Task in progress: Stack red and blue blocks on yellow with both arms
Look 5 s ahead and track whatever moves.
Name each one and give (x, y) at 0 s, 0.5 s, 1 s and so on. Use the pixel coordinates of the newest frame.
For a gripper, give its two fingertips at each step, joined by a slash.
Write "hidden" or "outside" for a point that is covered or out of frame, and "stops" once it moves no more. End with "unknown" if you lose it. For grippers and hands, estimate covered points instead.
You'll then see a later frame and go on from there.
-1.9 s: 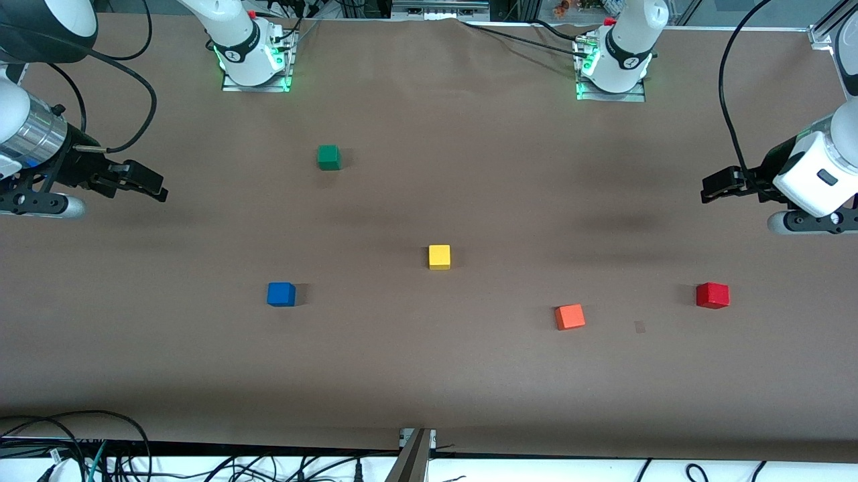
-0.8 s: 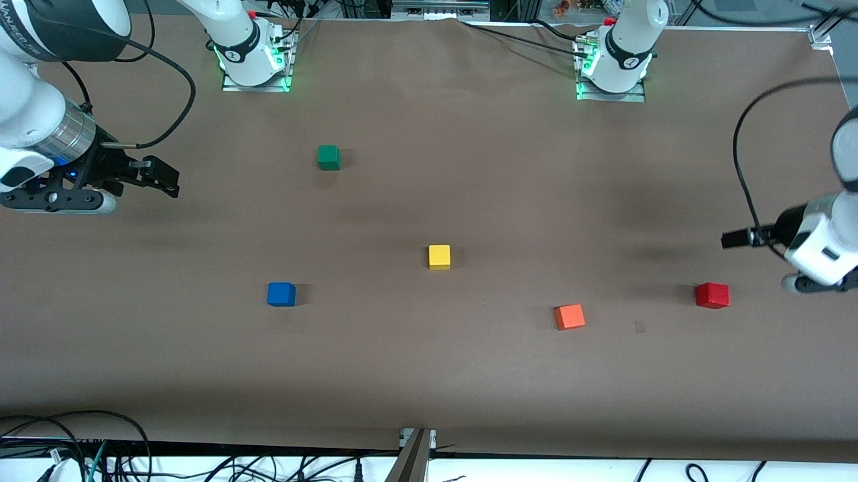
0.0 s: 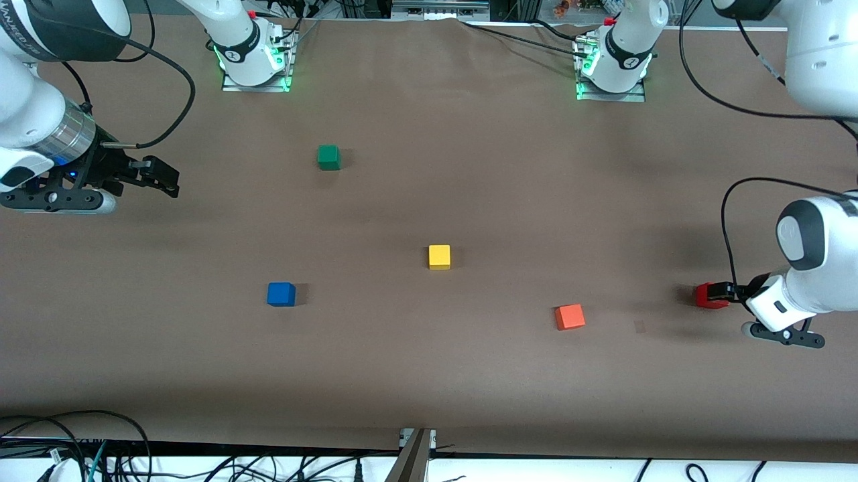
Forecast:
red block: (712, 295) (712, 295) (709, 297) (707, 299) (657, 296) hidden (449, 241) (443, 246) hidden hidden hidden
robot's left gripper: (710, 297)/(751, 304) (702, 304)/(740, 311) (695, 294)/(731, 301) (705, 294)/(727, 299) (662, 301)/(684, 307) (547, 274)/(570, 278) (448, 234)/(470, 237) (424, 233)/(445, 234) (428, 246)/(449, 247) (427, 247)/(449, 247) (424, 253)/(461, 253)
robot's right gripper: (123, 192)/(174, 193) (123, 192)/(174, 193) (123, 192)/(174, 193) (123, 192)/(174, 193) (123, 192)/(174, 193) (118, 197)/(170, 199) (121, 207)/(172, 209) (152, 238)/(199, 237) (221, 290)/(260, 289) (268, 306)/(304, 307) (259, 302)/(293, 304)

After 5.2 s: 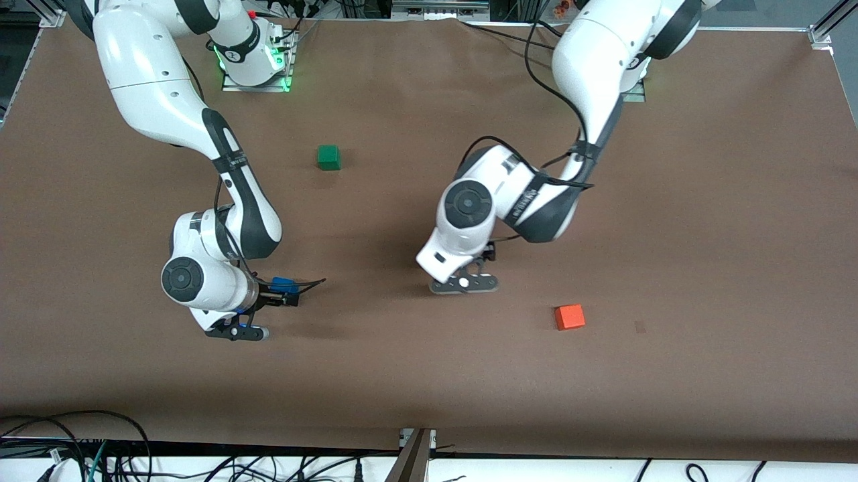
blue block: (283, 291) (282, 291) (282, 292) (322, 280) (394, 259) (435, 242) stops
robot's left gripper: (436, 261)/(475, 259) (560, 281)/(609, 280) (695, 263)/(748, 264) (711, 247)/(763, 247) (702, 187)/(756, 187) (693, 182)/(745, 182) stops
robot's right gripper: (257, 298)/(291, 301) (261, 290)/(294, 295) (269, 289)/(291, 293) (290, 290)/(312, 292) (377, 263)/(400, 260) (424, 244)/(447, 241) (426, 242)/(449, 238) (426, 242)/(448, 239) (426, 242)/(448, 239) (411, 246)/(450, 242) (308, 258)/(354, 263)

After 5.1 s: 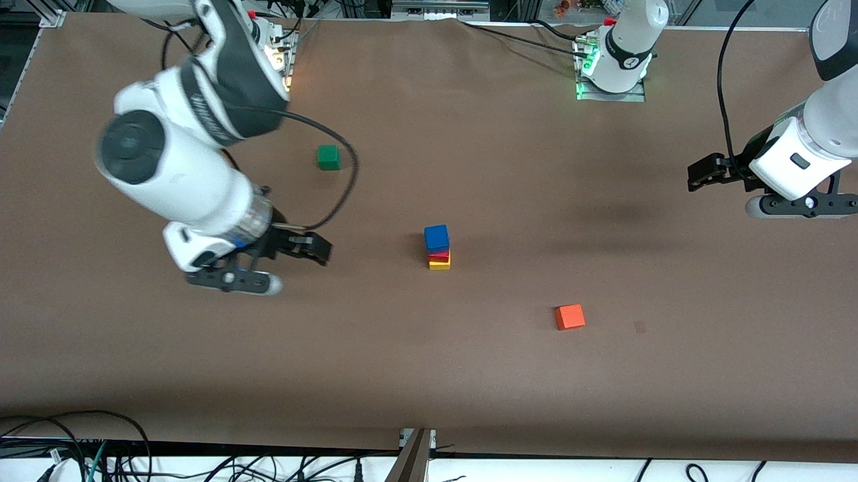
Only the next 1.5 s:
robot's right gripper: (275, 253)/(321, 259) (178, 186)/(226, 193) (109, 165)/(157, 169) (89, 164)/(140, 166)

